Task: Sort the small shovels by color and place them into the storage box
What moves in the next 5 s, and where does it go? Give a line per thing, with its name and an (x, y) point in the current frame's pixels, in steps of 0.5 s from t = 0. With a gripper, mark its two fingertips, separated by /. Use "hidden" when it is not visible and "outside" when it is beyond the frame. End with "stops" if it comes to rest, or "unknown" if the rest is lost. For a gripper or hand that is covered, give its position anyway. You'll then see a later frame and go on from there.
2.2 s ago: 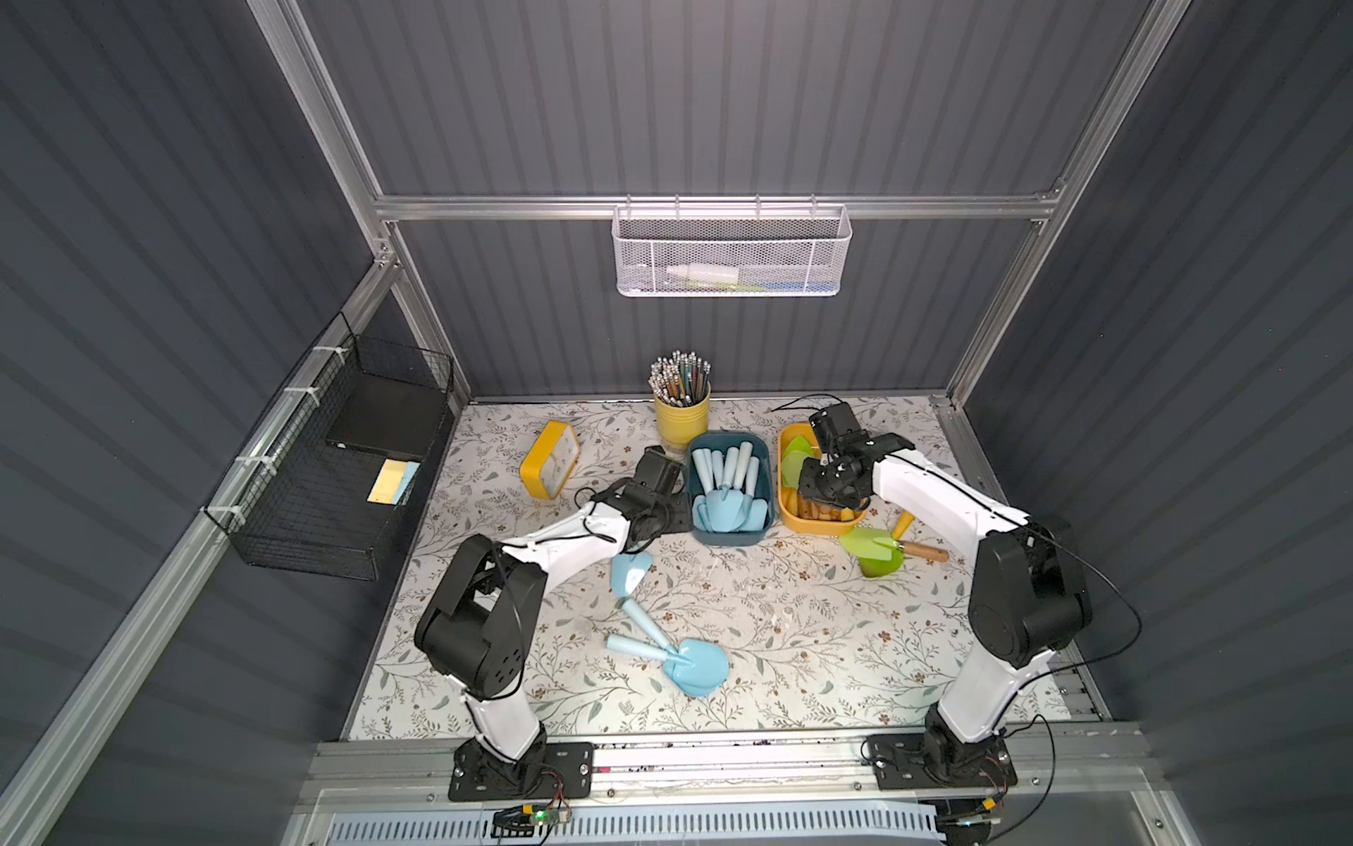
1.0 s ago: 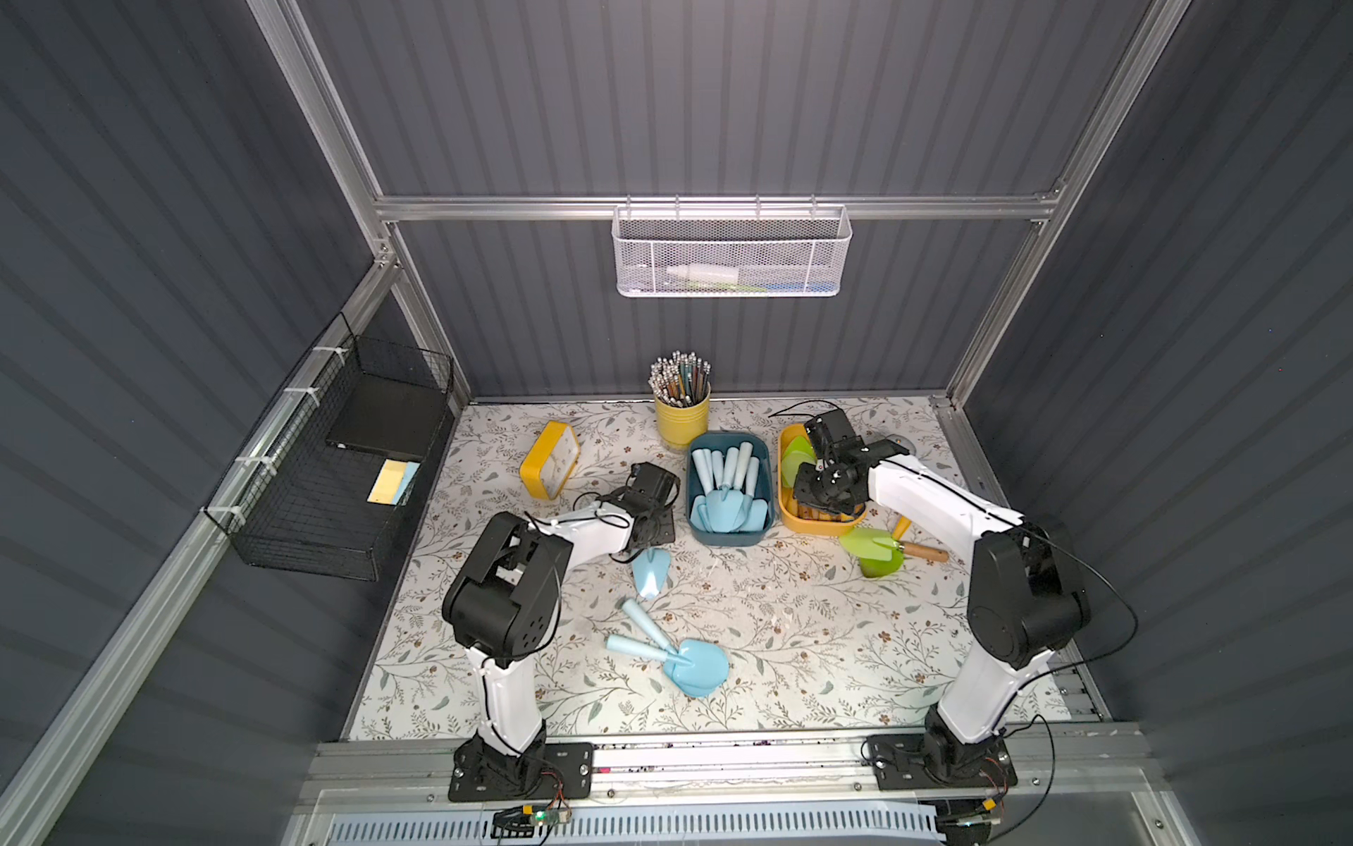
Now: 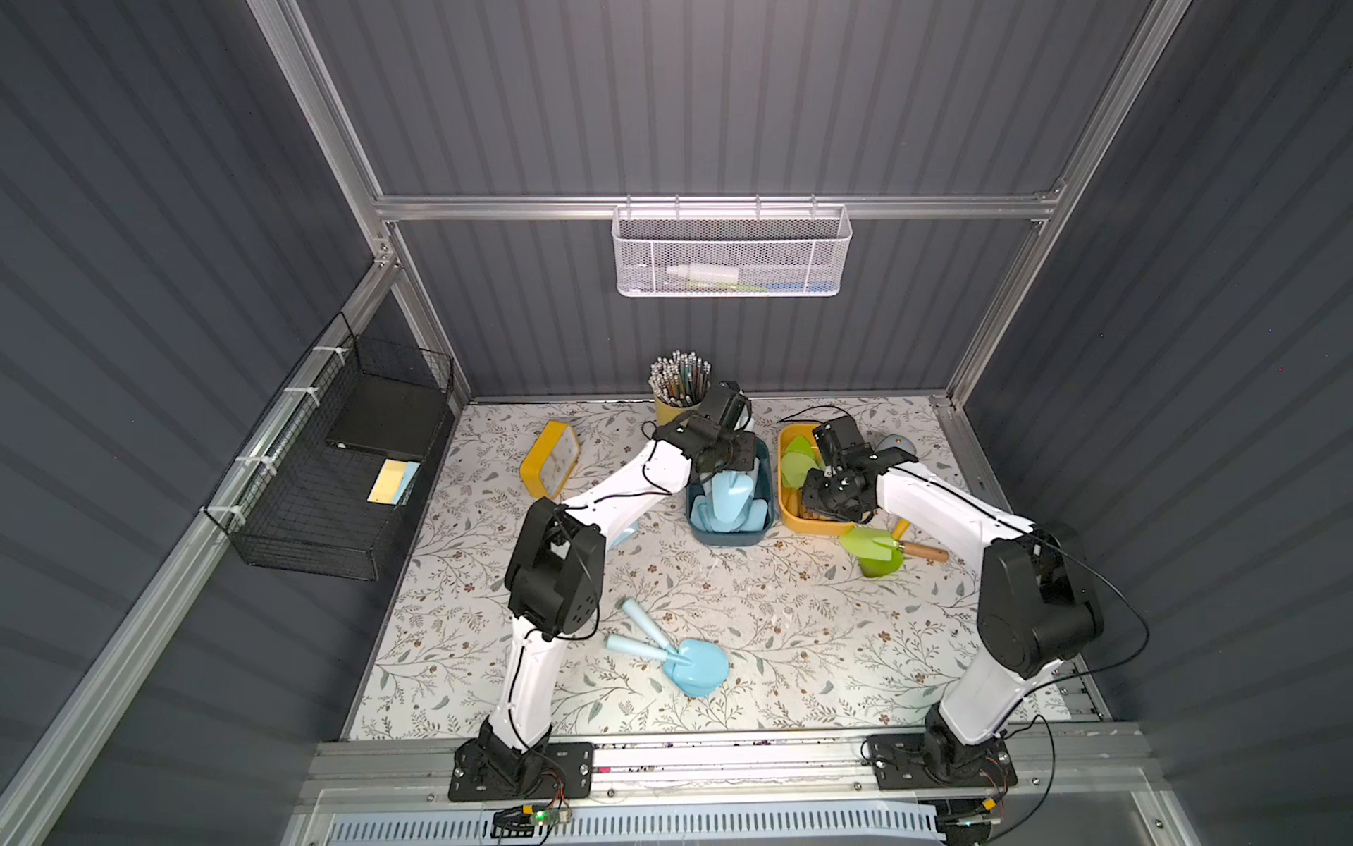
green shovel with wooden handle: (890, 546) (890, 546) (890, 546) (890, 546) (889, 547) (887, 556) (886, 565) (871, 577) (856, 587) (855, 581) (856, 572)
green shovel with yellow handle: (888, 541) (888, 541) (888, 541) (888, 541) (888, 541) (890, 548) (891, 557) (878, 571) (864, 586) (868, 593) (877, 598)
left gripper: (725, 467)/(746, 465) (723, 474)/(745, 471) (720, 480)/(743, 477) (717, 485)/(740, 481) (714, 487)/(737, 483) (712, 489)/(736, 484) (711, 490)/(735, 485) (710, 492)/(734, 488) (708, 499)/(732, 495) stops
right gripper: (803, 501)/(822, 516) (845, 515)/(865, 536) (886, 529)/(907, 555) (915, 537)/(934, 567) (918, 539)/(932, 568) (913, 548)/(929, 577) (918, 543)/(933, 572) (894, 552)/(910, 582) (860, 581)/(879, 607) (849, 588)/(871, 608) (844, 588)/(867, 603)

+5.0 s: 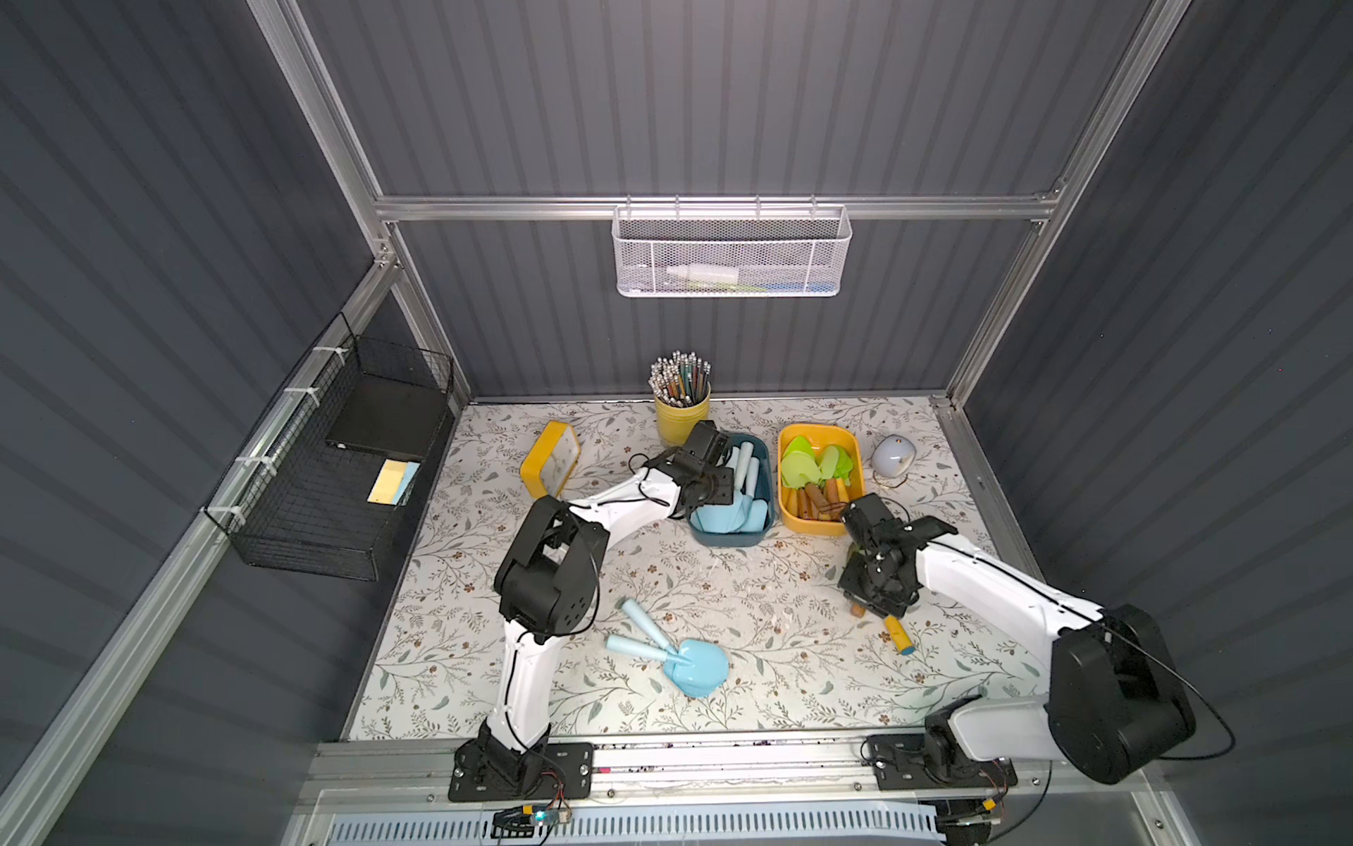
light blue shovel: hidden hidden hidden hidden (624, 516) (624, 516) (630, 514) (691, 479) (735, 451) (738, 480) (734, 491)
green shovel with wooden handle: (856, 571) (815, 501) (802, 478) stops
left gripper: (706, 503)/(731, 499) (708, 503)/(733, 499) (691, 497)/(717, 493) (666, 489)/(692, 483) (643, 486)/(670, 481) (632, 501)/(659, 497) (630, 507)/(653, 503) (684, 472)/(704, 469) (727, 452)/(746, 448) (730, 474)/(751, 470) (729, 481)/(752, 474)
right gripper: (843, 588)/(867, 603) (820, 513)/(840, 527) (817, 482)/(835, 495) (824, 471)/(841, 487) (827, 467)/(844, 484) (825, 479)/(841, 494) (824, 483)/(840, 498) (824, 484)/(841, 499) (832, 488)/(849, 503) (846, 511)/(864, 525) (856, 548)/(877, 565)

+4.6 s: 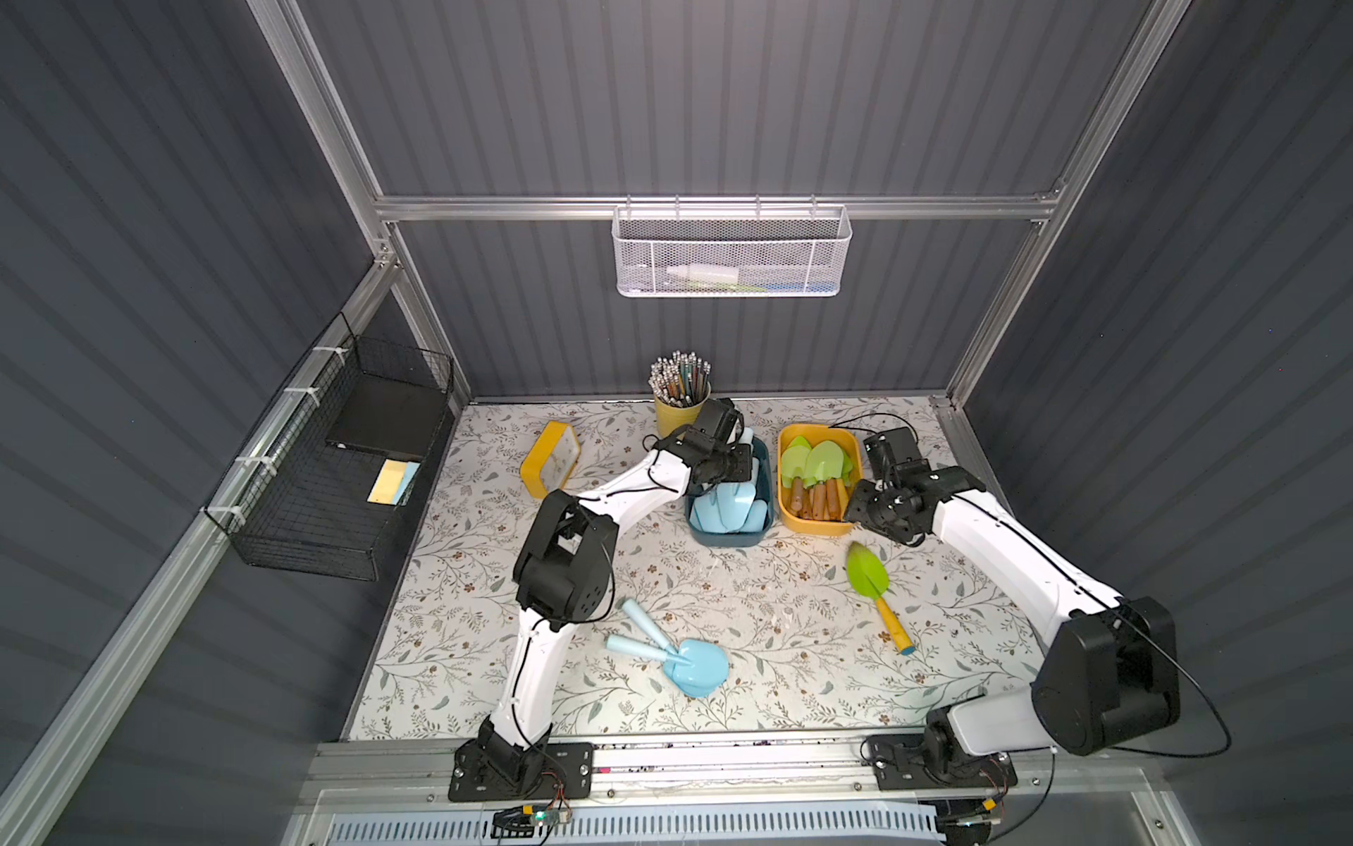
green shovel with yellow handle: (877, 594) (877, 594) (870, 596) (859, 543) (846, 477) (816, 467) (805, 472) stops
left gripper: (729, 478)/(751, 474) (729, 482)/(753, 474) (726, 486)/(749, 477) (711, 481)/(732, 472) (693, 475)/(712, 465) (677, 486)/(698, 475) (669, 511)/(685, 497) (653, 567)/(670, 549) (642, 614)/(664, 593) (641, 633)/(666, 612) (662, 602)/(684, 587)
right gripper: (848, 514)/(867, 529) (858, 554)/(879, 570) (860, 610)/(881, 622) (849, 568)/(869, 578) (834, 500)/(853, 511) (809, 485)/(828, 495) (808, 471)/(827, 485) (811, 483)/(832, 498) (809, 494)/(830, 511) stops

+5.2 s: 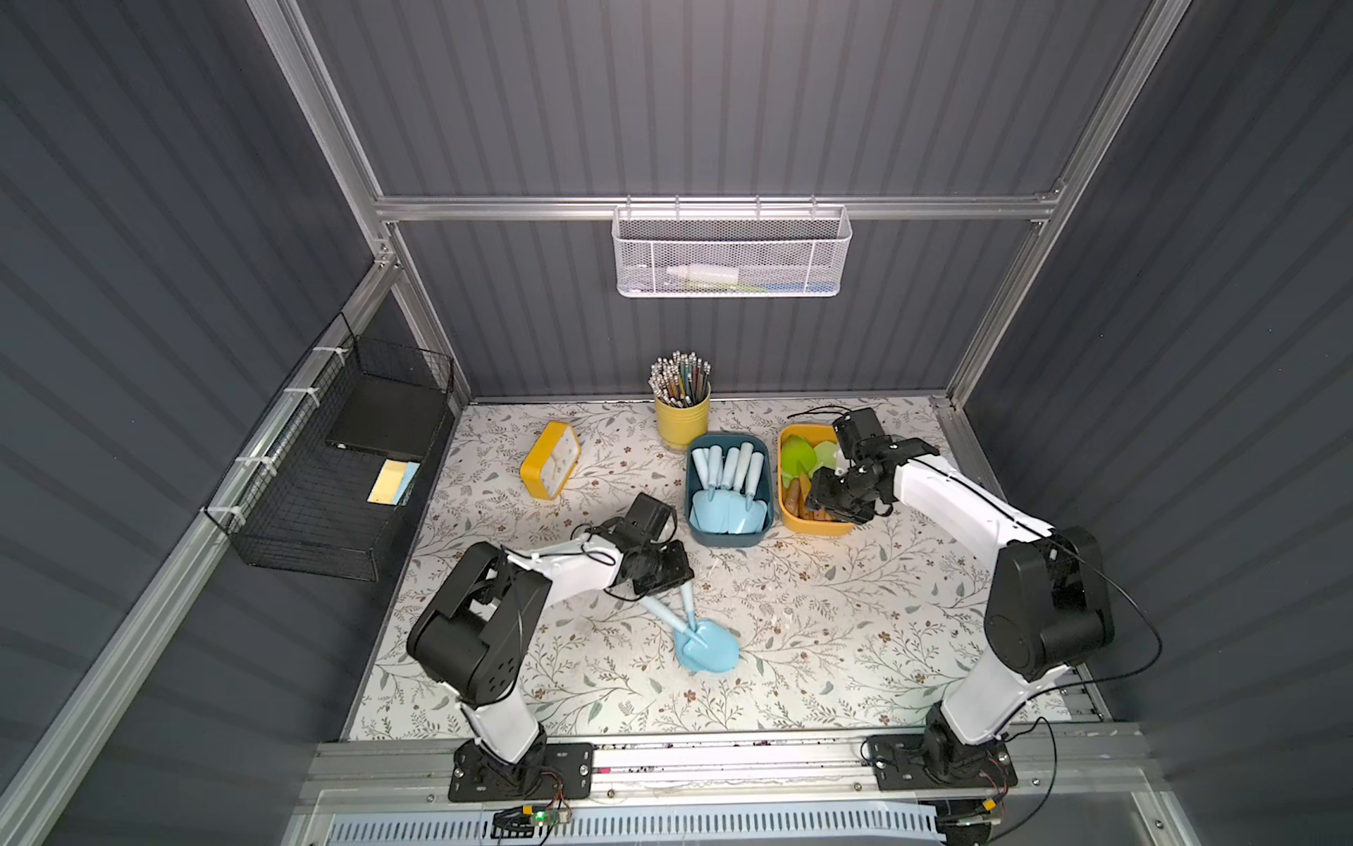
light blue shovel: (696, 626) (698, 586) (716, 556) (714, 558) (708, 566) (703, 566) (702, 552) (711, 531) (720, 510) (727, 493) (727, 493)
light blue shovel: (693, 634) (698, 591) (714, 563) (708, 568) (696, 579) (677, 596) (645, 622) stops
left gripper: (670, 590)/(691, 577) (679, 550)/(700, 539) (702, 517)/(722, 503) (701, 519)/(719, 504) (695, 528)/(712, 513) (689, 528)/(705, 512) (683, 514)/(696, 495) (677, 497)/(688, 478) (671, 481)/(680, 460) (667, 467)/(675, 446) (668, 470)/(676, 449)
right gripper: (808, 499)/(829, 514) (789, 501)/(812, 519) (760, 520)/(777, 539) (734, 534)/(751, 550) (709, 545)/(728, 558) (693, 547)/(714, 555) (691, 533)/(712, 535) (700, 515)/(721, 518) (708, 497)/(729, 500) (714, 482)/(735, 487) (712, 475)/(735, 480)

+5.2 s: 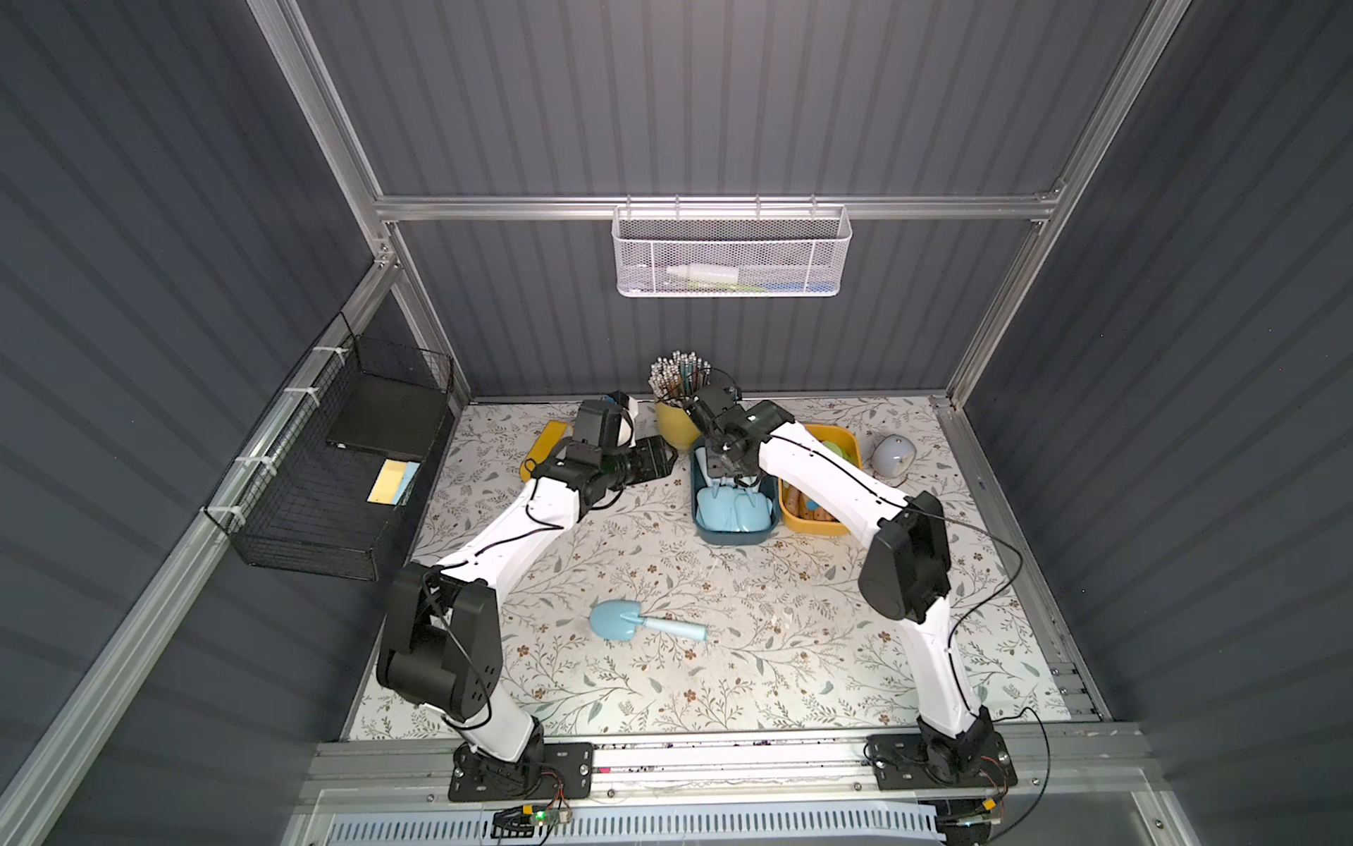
light blue shovel: (645, 622) (645, 622) (644, 616) (641, 605) (641, 602) (663, 615) (698, 633) (707, 623) (727, 518) (744, 496) (745, 488)
left gripper: (668, 472)/(676, 450) (659, 488)/(663, 467) (649, 536)/(654, 517) (642, 570)/(649, 553) (645, 580)/(653, 563) (653, 587)/(663, 568) (658, 578)/(666, 558) (656, 555)/(660, 536) (660, 535)/(664, 518) (661, 526)/(664, 509) (664, 519)/(666, 502)
right gripper: (712, 470)/(736, 474) (683, 595)/(695, 614) (680, 602)/(687, 624) (673, 582)/(682, 597) (665, 567)/(679, 577) (667, 567)/(684, 575) (680, 579)/(700, 581) (691, 584)/(712, 583) (715, 480)/(736, 480) (731, 465)/(752, 465) (734, 465)/(758, 465)

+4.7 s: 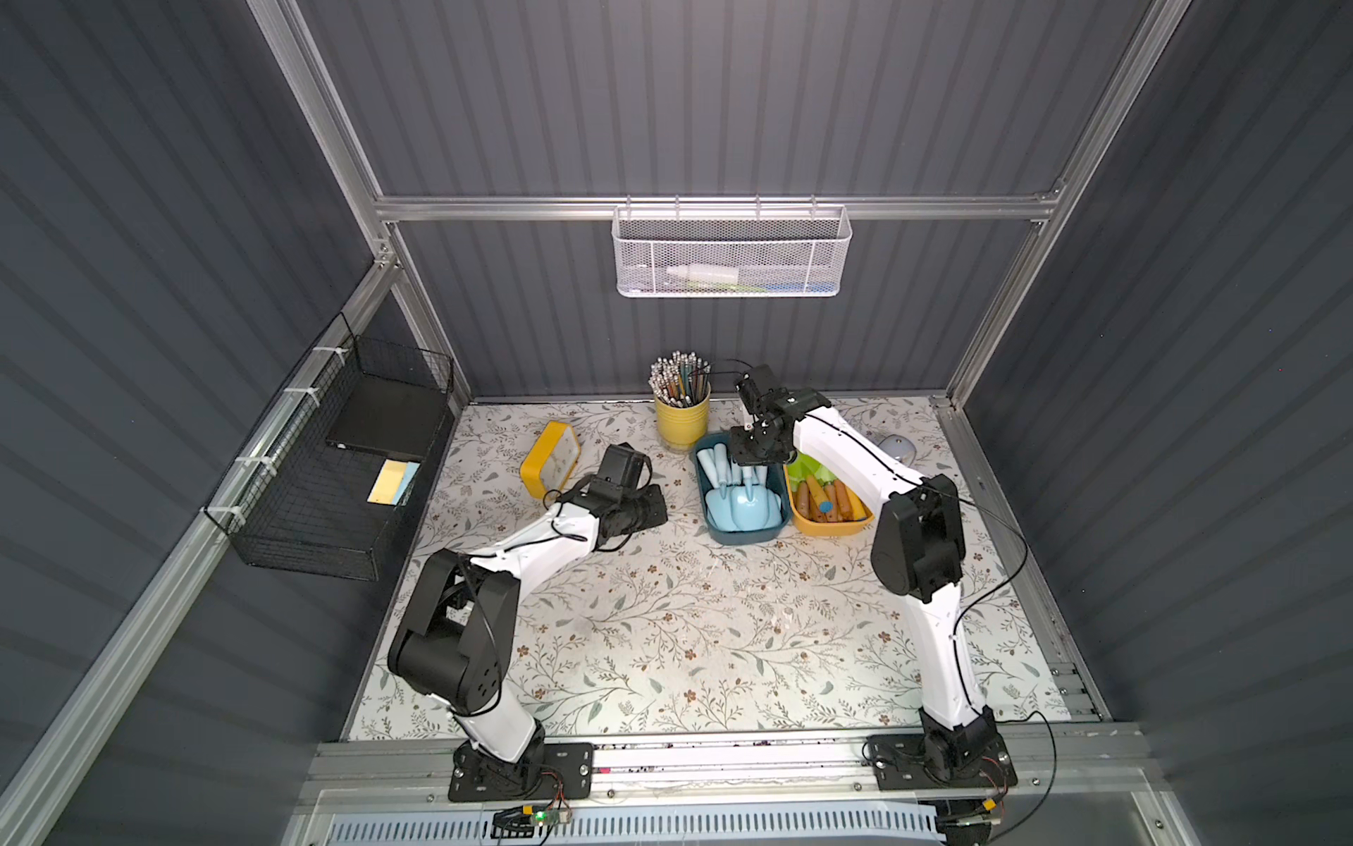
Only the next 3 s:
left gripper: (662, 522)/(664, 505) (666, 516)/(668, 499) (613, 393)/(636, 429) (512, 451)/(577, 426) (501, 456)/(566, 441) (494, 472)/(562, 455) (490, 476)/(558, 457)
right gripper: (738, 459)/(759, 459) (731, 470)/(757, 470) (822, 499)/(841, 510) (876, 514)/(961, 529) (871, 514)/(945, 522) (881, 507)/(962, 522) (879, 505)/(962, 522)

